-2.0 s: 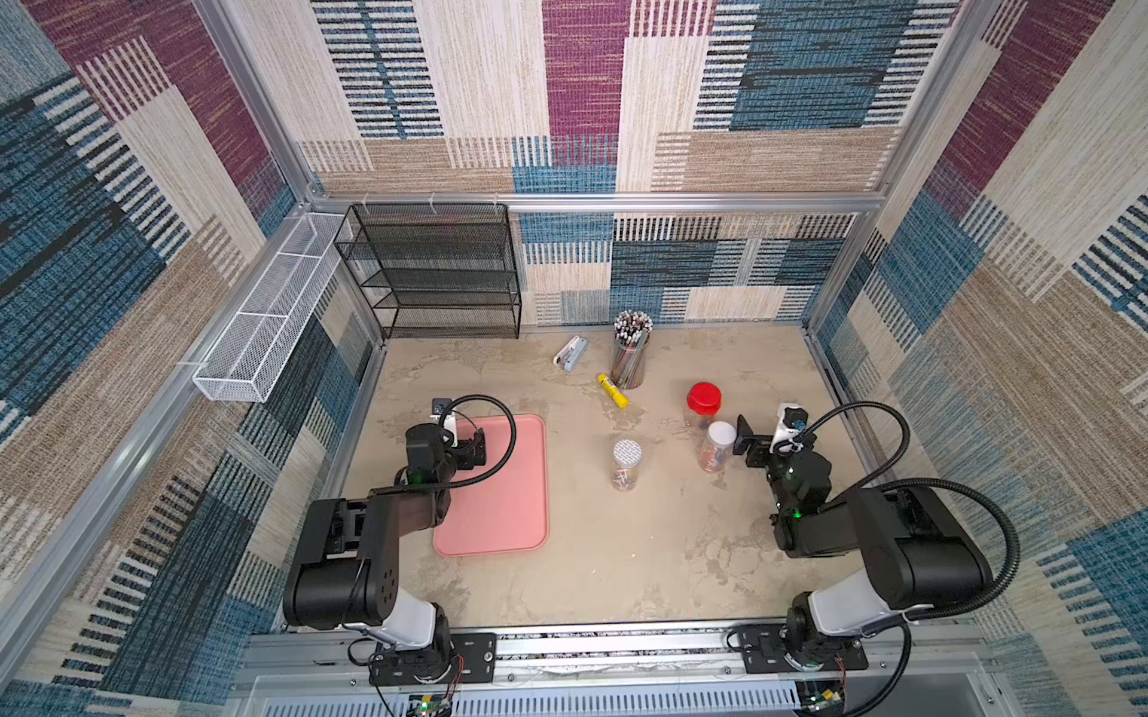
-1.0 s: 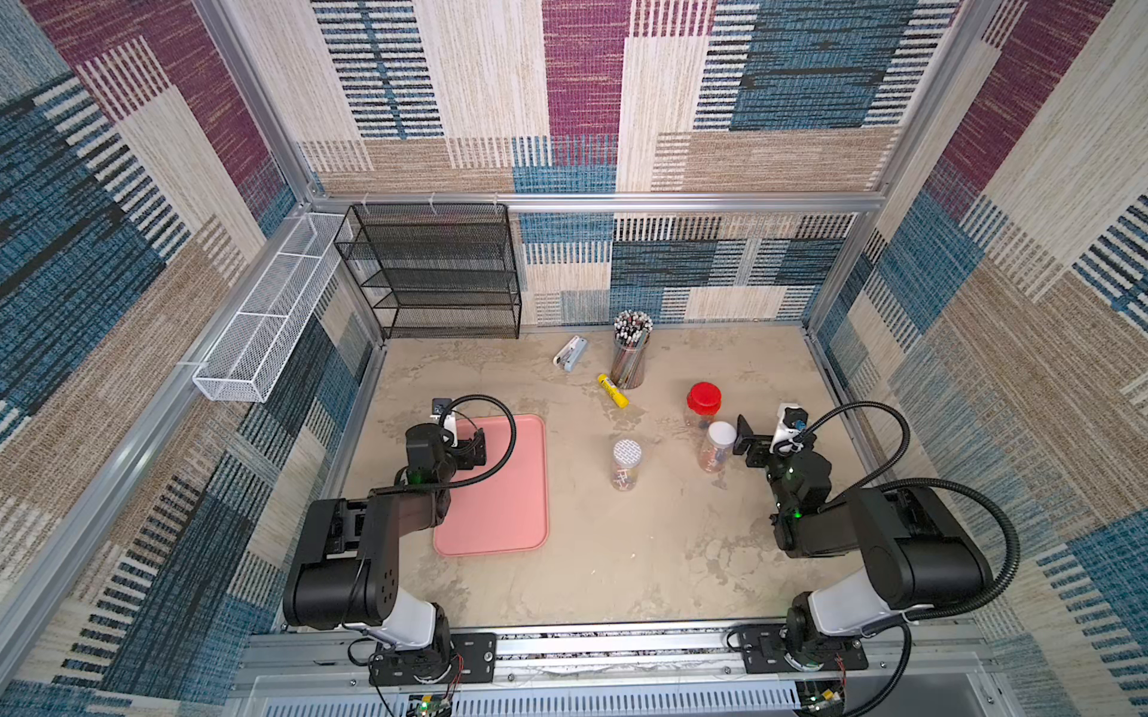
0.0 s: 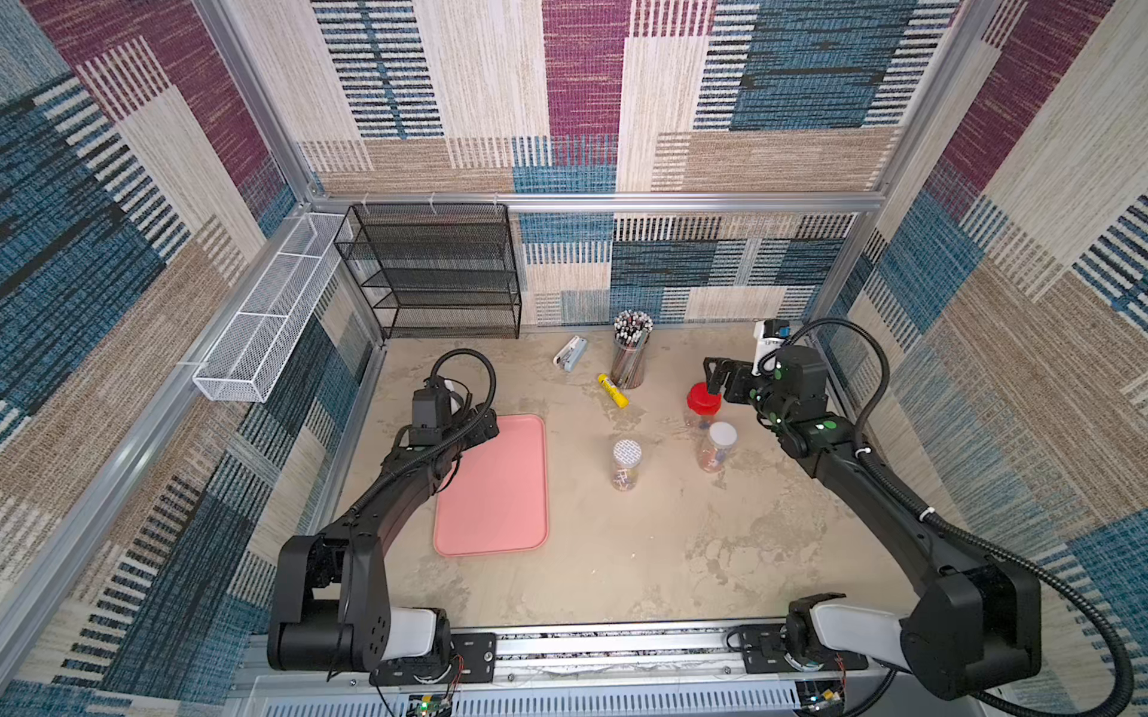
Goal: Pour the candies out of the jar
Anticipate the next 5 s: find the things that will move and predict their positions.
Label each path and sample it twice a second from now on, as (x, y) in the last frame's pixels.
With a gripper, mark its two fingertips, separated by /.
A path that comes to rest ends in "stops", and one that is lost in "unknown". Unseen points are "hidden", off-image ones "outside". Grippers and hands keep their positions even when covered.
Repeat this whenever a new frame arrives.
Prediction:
clear candy jar: (624, 468) (624, 468) (624, 468) (623, 466) (626, 412) (623, 403) (624, 428) (619, 420) stops
white jar lid: (626, 452) (626, 452) (626, 452) hidden hidden hidden (637, 410) (639, 405) stops
robot's left gripper: (459, 430)/(494, 414) (484, 428)/(523, 413) (494, 437)/(530, 421) (484, 445)/(522, 428) (503, 399)/(538, 393) (565, 397)/(592, 424) (599, 393)/(619, 425) (610, 413)/(626, 445) stops
robot's right gripper: (704, 361)/(747, 367) (609, 430)/(650, 424) (604, 452)/(640, 442) (612, 458)/(638, 453) (619, 407)/(642, 402) (621, 382)/(640, 374) (619, 419)/(634, 413) (619, 414)/(632, 408) stops

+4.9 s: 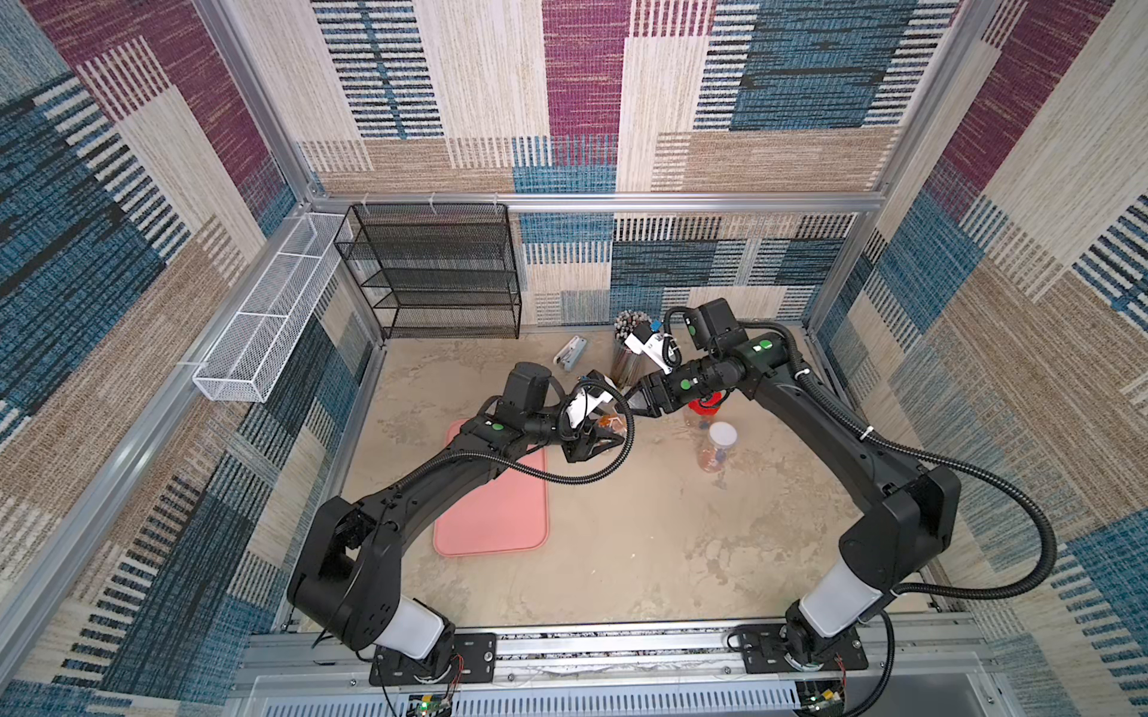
clear candy jar: (621, 418) (619, 414) (610, 387) (610, 386) stops
white jar lid: (637, 402) (635, 398) (624, 375) (625, 374) (626, 373) (630, 375) (631, 366) (634, 361) (636, 357) (632, 361) (633, 366)
robot's left gripper: (611, 419)/(620, 438) (611, 418)/(621, 437) (606, 399)/(621, 414) (601, 393)/(618, 403) (605, 395)/(621, 409) (606, 396)/(622, 411) (609, 387)/(624, 403) (630, 378)/(635, 395) (623, 384)/(631, 401) (607, 387)/(622, 403) (604, 388)/(621, 404)
robot's right gripper: (617, 410)/(630, 403) (615, 408)/(630, 401) (623, 378)/(644, 378) (630, 353)/(652, 360) (617, 360)/(639, 366) (609, 362)/(626, 367) (611, 354)/(629, 356) (631, 348)/(640, 339) (635, 339)/(650, 327) (626, 331)/(651, 334) (612, 353)/(634, 358)

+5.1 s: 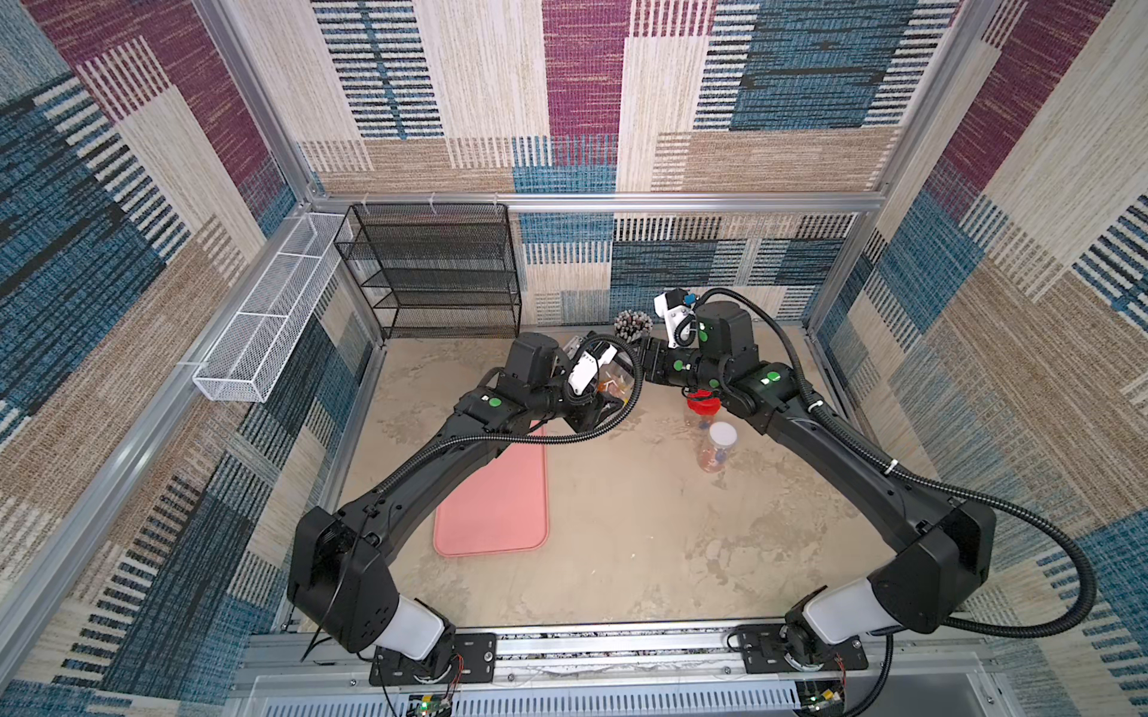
white jar lid: (633, 367) (635, 356) (634, 354) (633, 355) (632, 356) (632, 357) (633, 353) stops
robot's left gripper: (604, 388)/(621, 404) (608, 376)/(623, 393) (633, 379)/(637, 398) (622, 381)/(631, 399) (606, 378)/(622, 395) (604, 378)/(620, 395) (607, 370)/(622, 387) (629, 374)/(632, 394) (629, 378)/(631, 397) (627, 376)/(631, 395) (616, 374)/(628, 392)
robot's right gripper: (613, 353)/(632, 358) (617, 344)/(632, 344) (639, 353)/(644, 339) (643, 325)/(661, 311) (621, 331)/(646, 334) (612, 342)/(635, 346) (615, 336)/(630, 337) (636, 345)/(641, 331) (635, 348)/(639, 334) (635, 352)/(642, 330) (633, 313)/(655, 309)

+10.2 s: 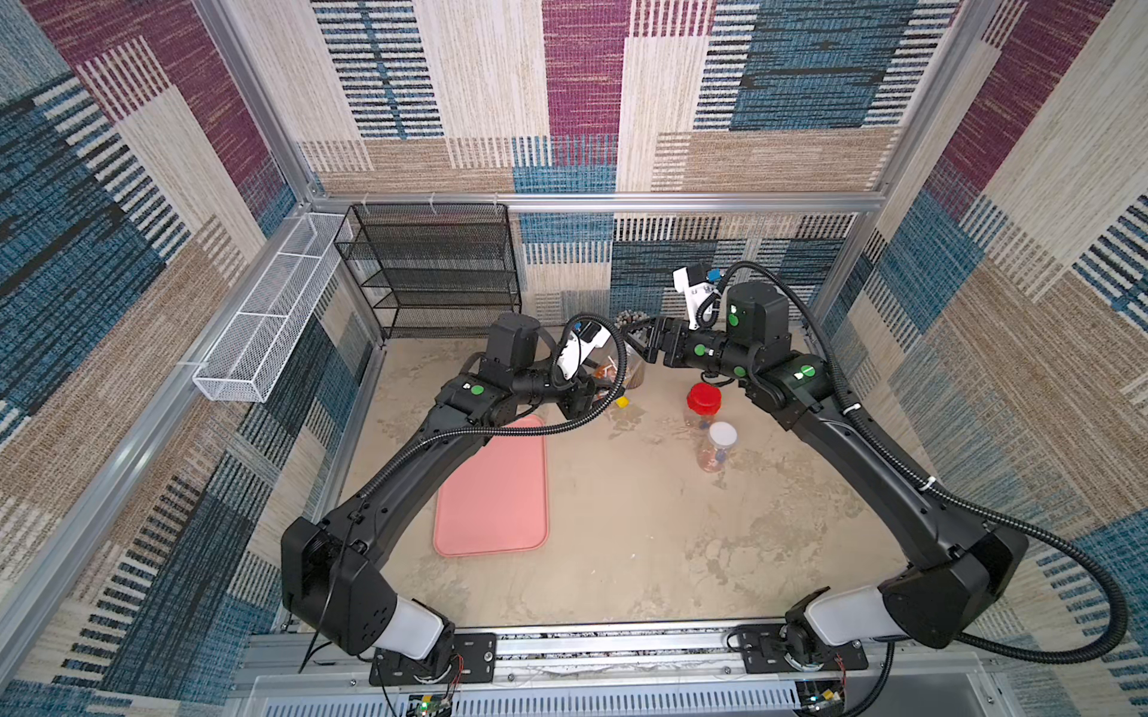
robot's right gripper: (620, 331)/(646, 334) (614, 335)/(635, 338) (617, 330)/(634, 328) (633, 343)/(640, 331) stops

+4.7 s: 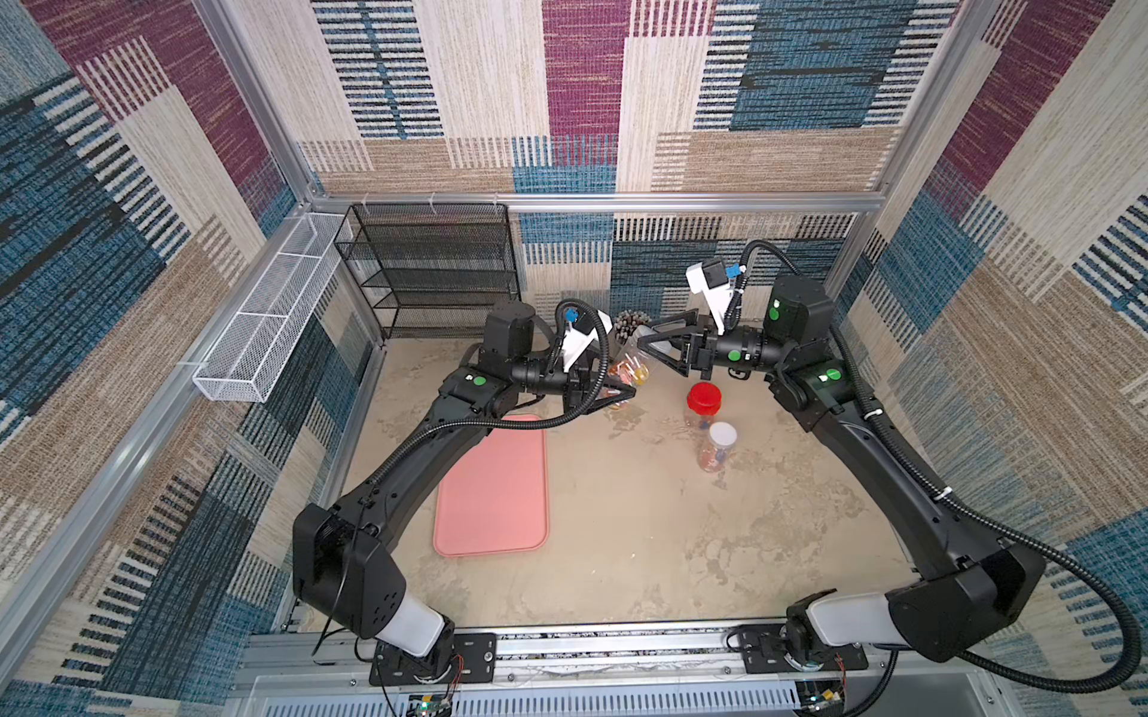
clear candy jar: (628, 369) (628, 367) (628, 370) (628, 373) (618, 376) (567, 384) (523, 390) (522, 388) (519, 386) (512, 405) (500, 446)
white jar lid: (642, 341) (641, 337) (644, 340) (646, 342) (652, 332) (636, 377) (621, 416) (607, 418) (596, 418) stops
robot's left gripper: (627, 372)/(633, 391) (628, 372)/(635, 390) (625, 374)/(632, 393) (626, 376)/(632, 396) (619, 390)/(626, 407) (566, 398)/(579, 411) (528, 397)/(545, 405) (523, 392)/(540, 400) (522, 391)/(540, 399) (502, 416)/(523, 421) (490, 461)/(513, 461)
robot's right gripper: (641, 340)/(647, 327) (638, 335)/(647, 327) (640, 341)/(643, 332) (644, 343)/(645, 333) (648, 327)/(652, 315) (645, 355)/(655, 347) (605, 418)/(618, 413) (588, 422)/(604, 417) (584, 405)/(616, 398) (611, 376)/(652, 369) (628, 389)/(667, 383)

